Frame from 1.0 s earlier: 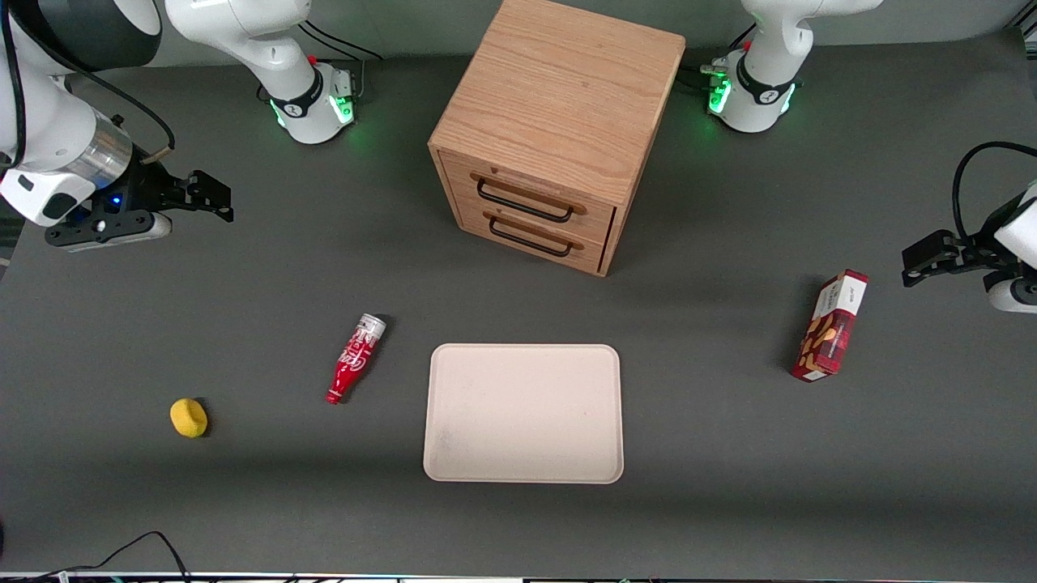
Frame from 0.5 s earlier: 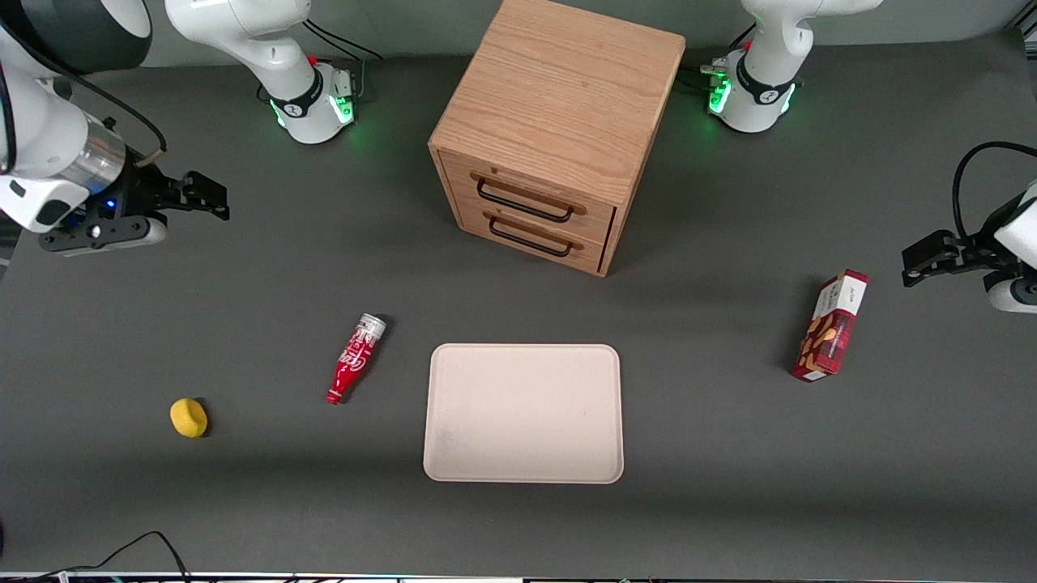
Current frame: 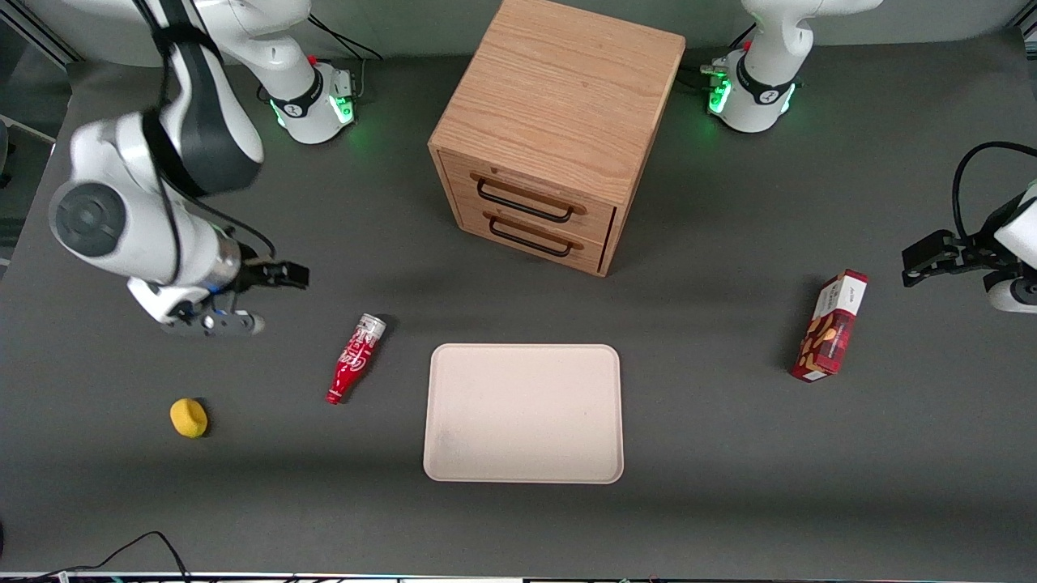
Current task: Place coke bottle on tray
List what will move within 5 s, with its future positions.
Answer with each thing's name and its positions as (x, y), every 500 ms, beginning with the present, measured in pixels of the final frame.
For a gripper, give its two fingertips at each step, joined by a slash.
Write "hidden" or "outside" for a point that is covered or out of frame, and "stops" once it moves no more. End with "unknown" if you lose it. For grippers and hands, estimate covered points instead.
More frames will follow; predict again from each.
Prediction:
red coke bottle: (357, 355) (357, 355) (357, 355) (353, 353) (349, 350) (313, 335) (286, 329) (341, 354) (418, 388) (443, 406) (448, 411)
gripper: (250, 284)/(302, 284) (307, 338)/(351, 348) (328, 348)/(366, 361) (343, 348)/(373, 359) (346, 346)/(367, 355) (294, 317)/(318, 326) (244, 298)/(273, 307) (340, 348)/(370, 353) (409, 380)/(436, 384) (432, 405)/(458, 405) (432, 409)/(458, 407)

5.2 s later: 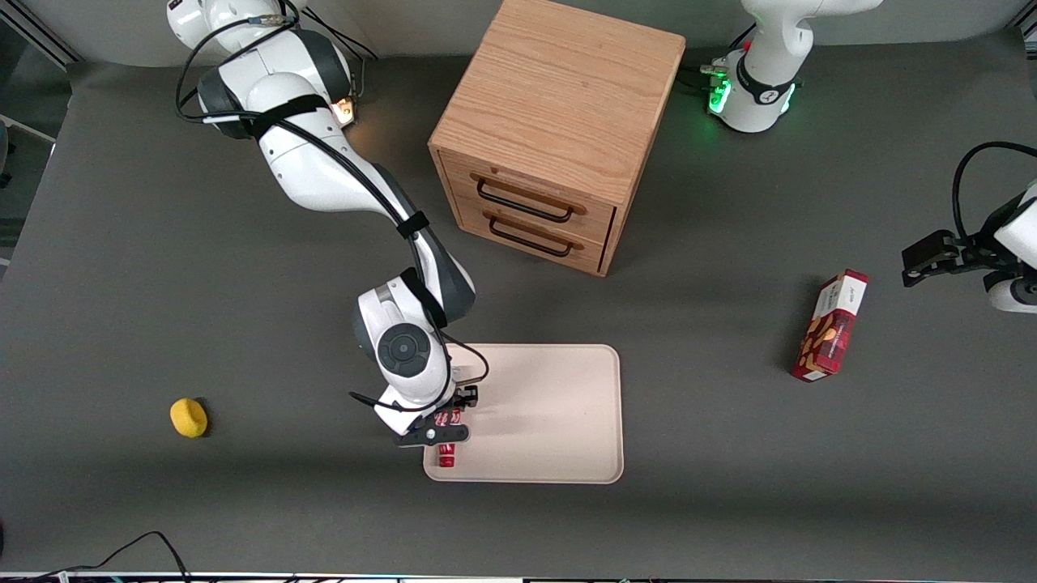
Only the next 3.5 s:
gripper: (431, 410)/(461, 408) (423, 410)/(468, 407) (423, 411)/(468, 407) (423, 412)/(468, 409) (418, 410)/(464, 406) (373, 376)/(425, 377) (274, 301)/(330, 302) (195, 217)/(248, 217)

